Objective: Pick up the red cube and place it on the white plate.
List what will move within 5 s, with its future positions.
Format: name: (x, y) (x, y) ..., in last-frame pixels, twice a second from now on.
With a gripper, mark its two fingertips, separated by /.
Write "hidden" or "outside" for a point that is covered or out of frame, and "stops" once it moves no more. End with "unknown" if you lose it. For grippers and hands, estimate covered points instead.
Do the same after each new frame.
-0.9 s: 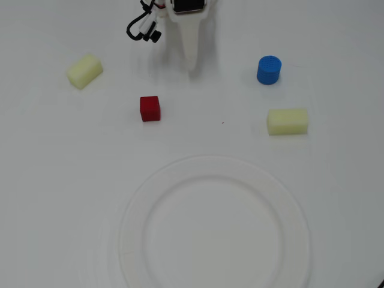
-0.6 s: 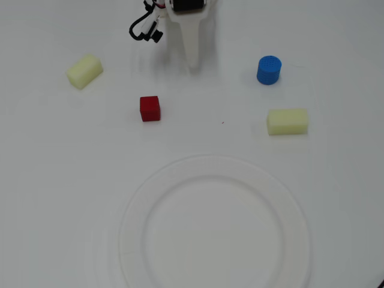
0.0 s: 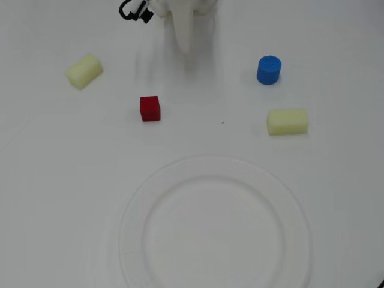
red cube: (150, 109) (150, 109) (150, 109) (149, 110) (171, 108) (222, 121) (235, 145) (249, 203) (259, 219) stops
gripper: (187, 44)/(187, 44) (163, 60)/(161, 77) (143, 76)/(143, 106) (144, 102)/(146, 131) (154, 110)/(154, 112) (222, 122)/(223, 124) (233, 142)/(236, 147) (211, 142)/(215, 168) (203, 70)/(206, 93) (189, 53)/(188, 66) (188, 67)/(189, 76)

